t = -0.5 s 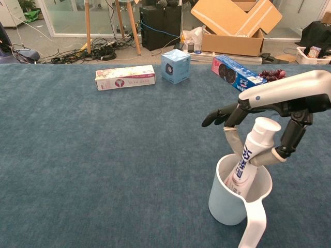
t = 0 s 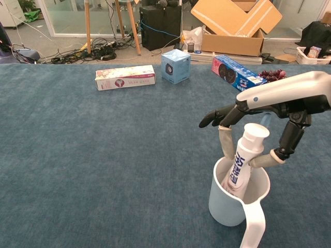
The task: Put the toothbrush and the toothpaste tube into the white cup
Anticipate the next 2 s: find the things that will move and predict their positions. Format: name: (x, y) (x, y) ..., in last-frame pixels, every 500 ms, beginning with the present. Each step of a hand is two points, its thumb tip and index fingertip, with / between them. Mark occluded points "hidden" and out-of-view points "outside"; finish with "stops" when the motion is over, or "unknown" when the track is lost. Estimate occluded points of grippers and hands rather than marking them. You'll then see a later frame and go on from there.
five-fingered robot hand: (250, 164)/(231, 158) (250, 158)/(225, 151) (253, 149)/(225, 142) (268, 118)/(235, 110) (301, 90)/(263, 74)

